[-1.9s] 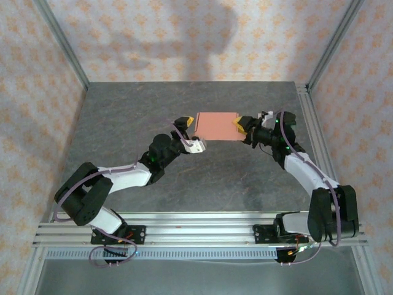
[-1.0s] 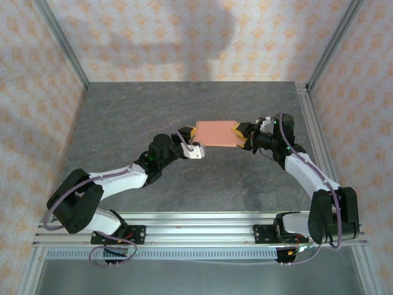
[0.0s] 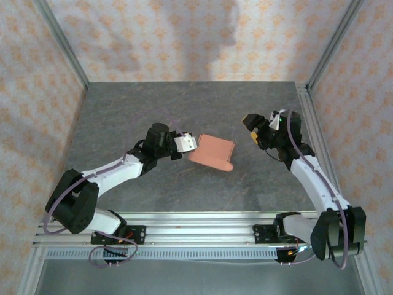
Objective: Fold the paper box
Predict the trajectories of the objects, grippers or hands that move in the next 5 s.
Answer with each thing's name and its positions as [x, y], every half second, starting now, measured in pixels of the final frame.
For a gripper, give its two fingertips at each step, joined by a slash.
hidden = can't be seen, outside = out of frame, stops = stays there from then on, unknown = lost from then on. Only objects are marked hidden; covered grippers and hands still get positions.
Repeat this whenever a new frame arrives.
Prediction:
pink paper box: [212, 152] [211, 154] [211, 155] [210, 155] [209, 154] [208, 153] [208, 151] [210, 146] [219, 136] [224, 132] [225, 136]
robot's left gripper: [191, 137]/[193, 143] [189, 131]/[195, 142] [190, 137]/[201, 139] [192, 146]/[198, 145] [192, 145]/[195, 144] [192, 145]/[194, 144] [191, 145]/[193, 144] [185, 143]/[196, 139] [188, 134]/[204, 147] [195, 135]/[205, 156] [198, 132]/[206, 151]
robot's right gripper: [243, 121]/[251, 133] [246, 127]/[257, 137] [233, 142]/[244, 152] [233, 141]/[242, 151] [228, 143]/[237, 153] [223, 143]/[231, 153] [217, 142]/[222, 149] [219, 139]/[222, 144] [233, 129]/[235, 134] [240, 123]/[241, 129] [239, 134]/[239, 141]

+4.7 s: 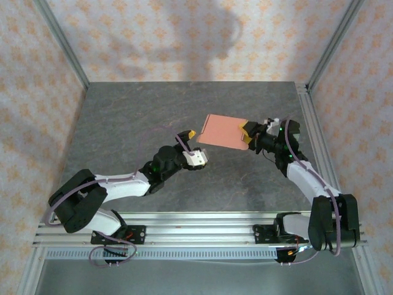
pink paper box: [225, 132] [225, 139] [226, 146] [225, 147] [219, 148] [214, 151] [208, 155] stops
robot's left gripper: [196, 133]/[205, 154] [200, 133]/[207, 150] [206, 138]/[209, 150] [207, 142]/[208, 151] [202, 144]/[203, 153] [194, 146]/[195, 155] [189, 153]/[191, 161] [191, 156]/[192, 163] stops
robot's right gripper: [239, 127]/[240, 134] [238, 138]/[239, 146] [239, 142]/[239, 149] [238, 143]/[239, 152] [240, 137]/[244, 154] [252, 137]/[265, 147] [235, 140]/[252, 136] [228, 148]/[239, 140] [230, 153]/[234, 149] [229, 149]/[230, 147] [228, 147]/[228, 147]

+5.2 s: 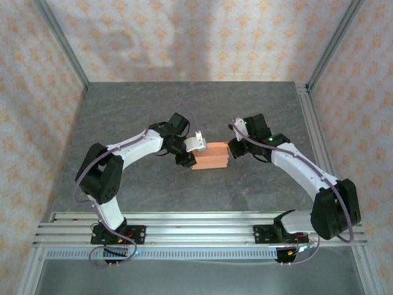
robot's left gripper: [193, 155]/[195, 162] [198, 154]/[200, 161] [198, 154]/[201, 161] [195, 152]/[200, 168] [187, 140]/[201, 155] [183, 132]/[198, 143] [192, 141]/[200, 148] [195, 144]/[200, 147] [197, 146]/[199, 147] [197, 146]/[198, 146] [199, 143]/[199, 143]
robot's right gripper: [230, 146]/[230, 146] [234, 144]/[234, 144] [235, 146]/[235, 146] stops

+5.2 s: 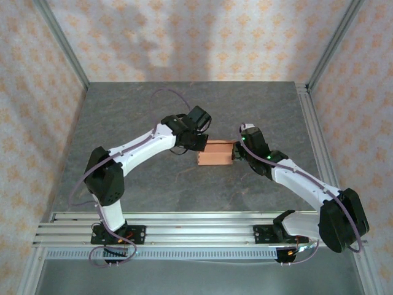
robot's right gripper: [236, 146]/[236, 146] [237, 145]/[237, 145] [237, 145]/[237, 145] [237, 146]/[237, 146] [235, 146]/[235, 146] [233, 147]/[233, 147] [233, 147]/[233, 147] [232, 148]/[234, 147] [230, 147]/[243, 145] [232, 139]/[243, 143] [234, 145]/[238, 146]

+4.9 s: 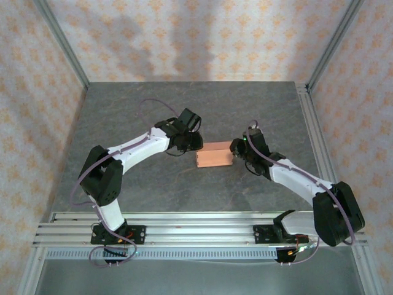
robot's left gripper: [196, 146]/[200, 146] [196, 147]/[200, 146] [194, 149]/[201, 148] [193, 152]/[201, 150] [187, 169]/[189, 169] [188, 153]/[196, 151] [199, 151]/[202, 150] [200, 151]/[200, 151] [194, 147]/[207, 146] [199, 130]/[217, 137] [218, 135]/[223, 150]
robot's right gripper: [234, 145]/[239, 147] [231, 143]/[241, 147] [230, 146]/[237, 149] [231, 147]/[236, 149] [231, 147]/[237, 150] [232, 148]/[237, 150] [232, 148]/[237, 150] [235, 149]/[237, 149] [234, 147]/[243, 151] [242, 139]/[258, 146] [251, 150]/[269, 156]

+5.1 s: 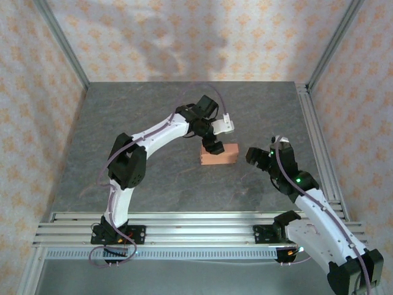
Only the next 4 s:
pink paper box: [219, 154] [220, 155] [217, 157] [211, 154] [205, 151] [202, 151] stops
robot's left gripper: [219, 134]/[223, 150] [223, 143]/[223, 156] [217, 154]/[218, 168] [195, 136]/[211, 142] [172, 139]/[190, 137] [140, 133]/[160, 130] [117, 144]/[139, 142] [120, 140]/[141, 139] [120, 139]/[141, 138]
robot's right gripper: [252, 151]/[271, 157] [252, 152]/[271, 158] [249, 152]/[267, 158] [234, 153]/[248, 159] [220, 148]/[227, 152] [225, 134]/[241, 139] [265, 132]/[286, 137] stops

